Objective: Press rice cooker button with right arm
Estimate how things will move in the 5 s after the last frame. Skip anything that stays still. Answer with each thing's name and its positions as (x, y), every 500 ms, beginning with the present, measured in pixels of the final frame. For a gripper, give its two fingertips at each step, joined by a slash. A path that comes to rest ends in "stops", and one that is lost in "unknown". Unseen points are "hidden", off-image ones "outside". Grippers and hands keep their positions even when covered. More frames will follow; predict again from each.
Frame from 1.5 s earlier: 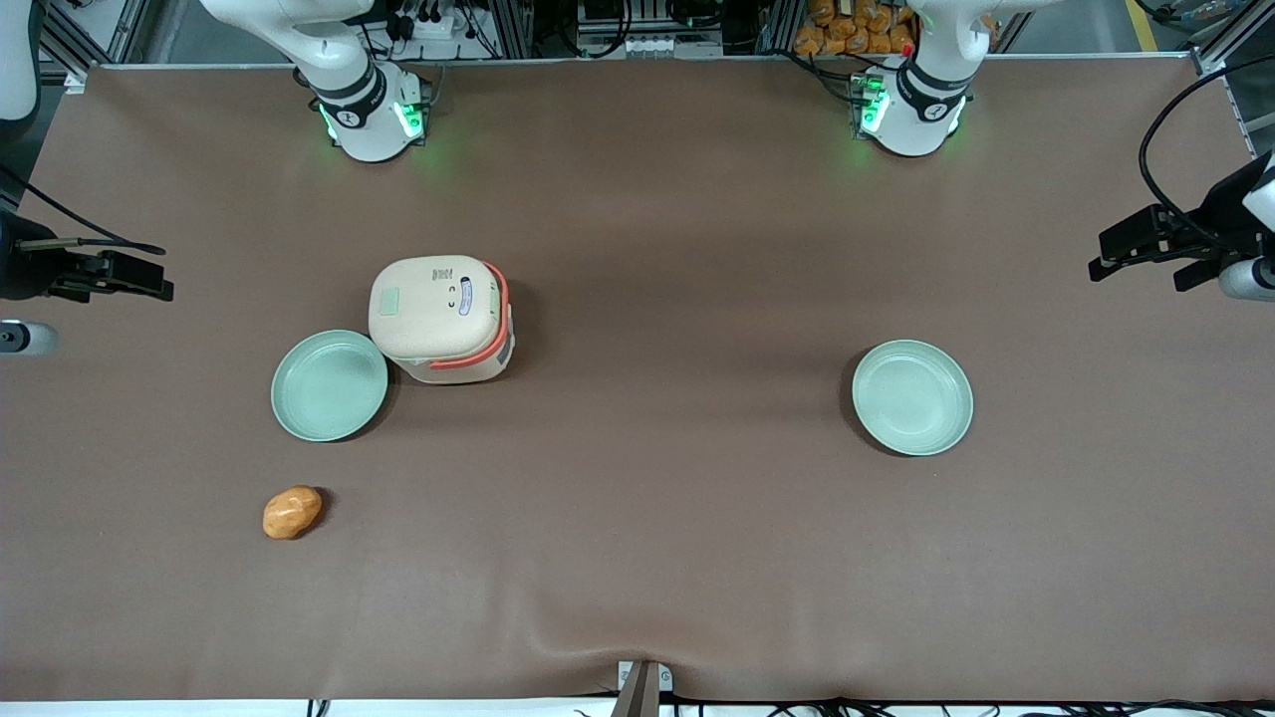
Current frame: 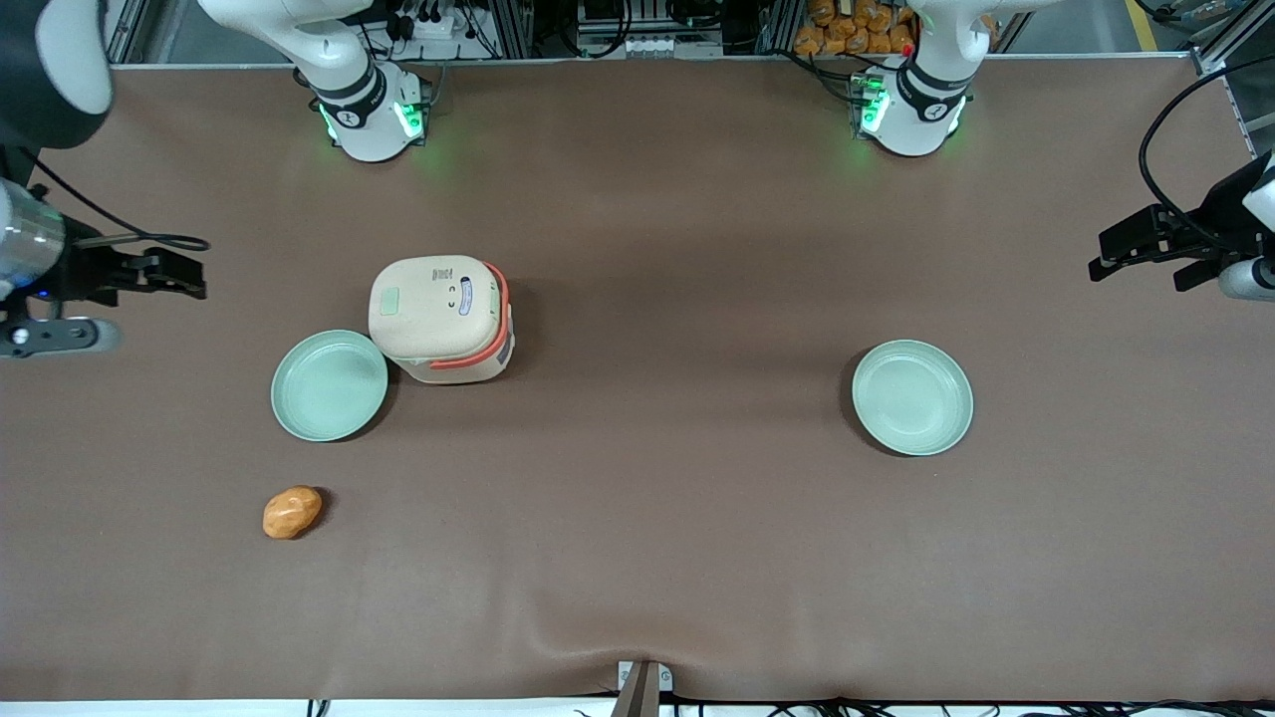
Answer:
gripper: (123, 299)/(203, 291) (226, 297)/(300, 281) (325, 286)/(339, 283) (379, 291)/(381, 291) (383, 299)/(383, 299) (384, 295)/(385, 295) (386, 296)/(387, 296) (387, 296)/(387, 296) (388, 298)/(389, 298) (383, 305)/(388, 304) (344, 323)/(388, 314)

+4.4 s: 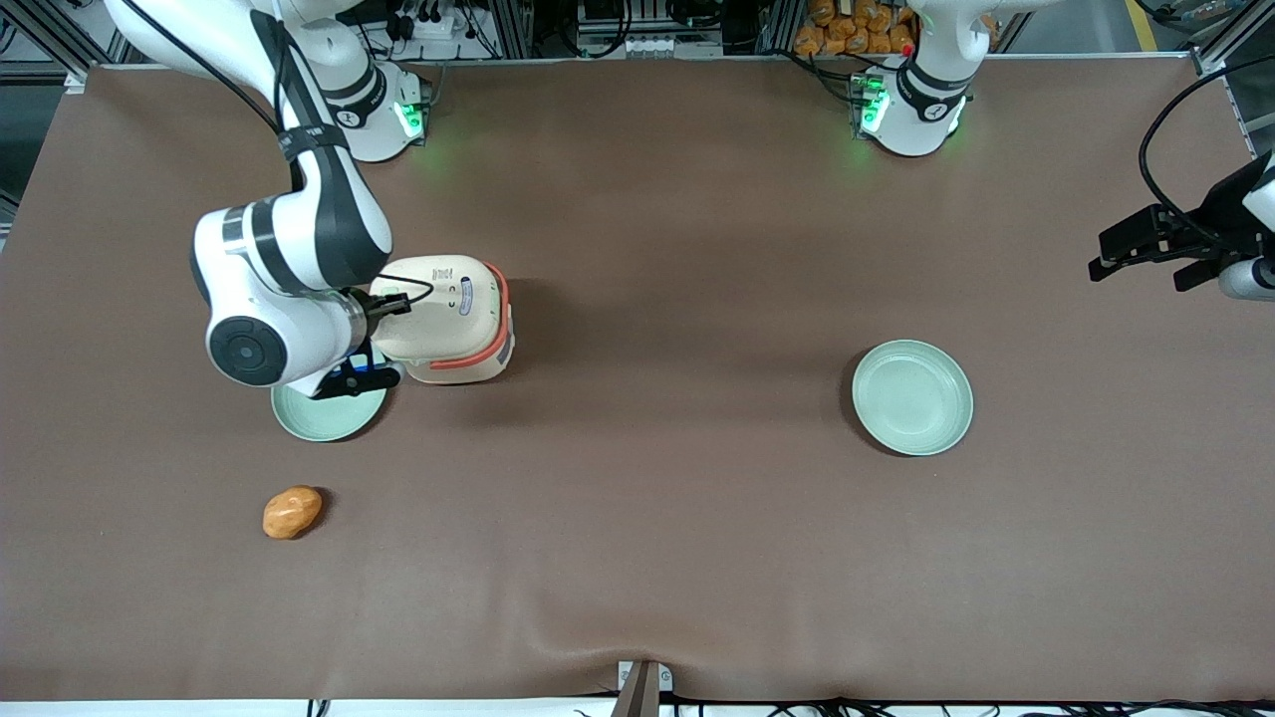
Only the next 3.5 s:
gripper: (385, 301)/(389, 301) (352, 322)/(389, 314) (289, 317)/(359, 301) (194, 306)/(266, 292) (114, 300)/(191, 293) (86, 298)/(163, 292) stops

